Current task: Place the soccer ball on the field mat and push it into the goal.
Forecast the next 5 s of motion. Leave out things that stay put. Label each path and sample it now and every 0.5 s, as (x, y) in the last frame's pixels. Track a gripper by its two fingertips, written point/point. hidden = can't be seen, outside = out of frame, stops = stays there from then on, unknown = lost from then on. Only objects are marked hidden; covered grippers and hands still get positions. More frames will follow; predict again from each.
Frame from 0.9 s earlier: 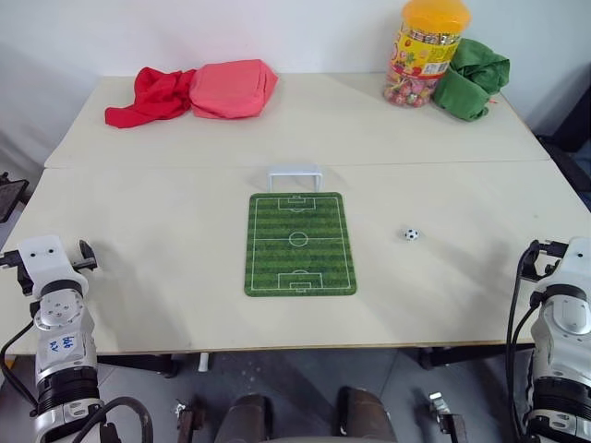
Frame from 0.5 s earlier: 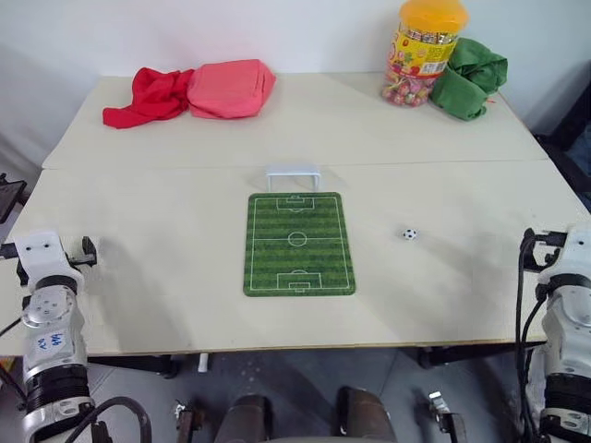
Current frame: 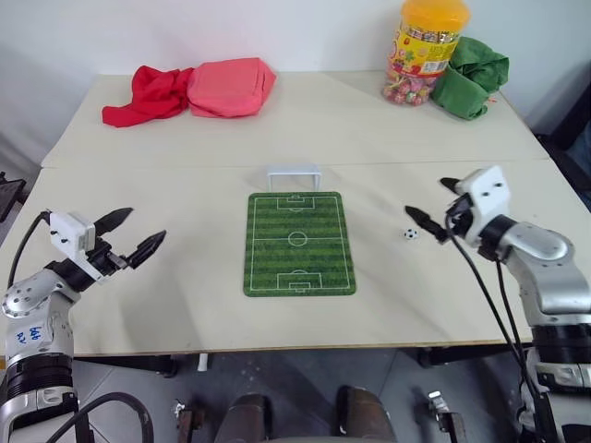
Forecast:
small soccer ball: (410, 234) (410, 234) (405, 233) (326, 259) (293, 276) (292, 280) (291, 282) (292, 282) (293, 283) (292, 276) (290, 239)
left gripper: (133, 209)/(166, 231) (158, 247)/(175, 284) (168, 258)/(179, 300) (189, 260)/(198, 301) (198, 262)/(206, 303) (198, 265)/(205, 307) (199, 266)/(205, 308) (199, 262)/(206, 304) (200, 259)/(207, 300) (201, 254)/(210, 296) (202, 252)/(211, 294)
right gripper: (404, 207)/(440, 180) (387, 240)/(409, 215) (388, 234)/(394, 224) (313, 267)/(314, 253) (281, 287)/(280, 272) (281, 291)/(280, 276) (280, 291)/(280, 277) (283, 285)/(283, 273) (286, 280)/(287, 268) (291, 278)/(291, 273) (300, 245)/(300, 240)

